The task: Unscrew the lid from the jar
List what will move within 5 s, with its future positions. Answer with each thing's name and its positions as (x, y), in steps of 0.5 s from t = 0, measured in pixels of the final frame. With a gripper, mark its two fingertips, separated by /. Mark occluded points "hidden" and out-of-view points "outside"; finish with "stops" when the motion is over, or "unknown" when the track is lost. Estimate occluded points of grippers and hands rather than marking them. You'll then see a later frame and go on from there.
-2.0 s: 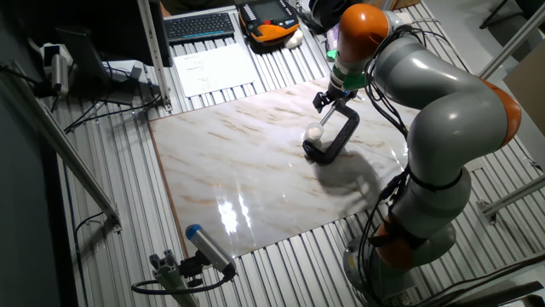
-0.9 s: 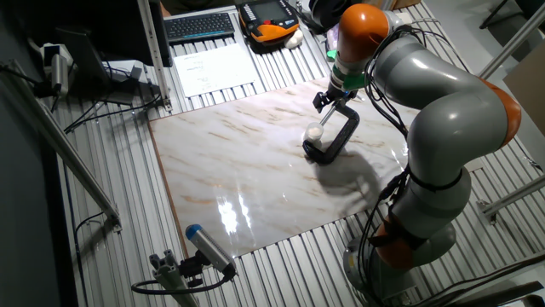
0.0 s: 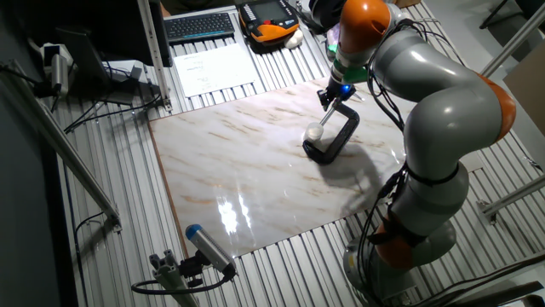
gripper: (324, 109)/(332, 107) (329, 105)/(329, 105) (328, 105)/(328, 105) (324, 106)/(324, 106) (322, 107)/(322, 107) (322, 107)/(322, 107) (320, 109)/(320, 109) (318, 112)/(318, 112) (317, 119)/(317, 119) stops

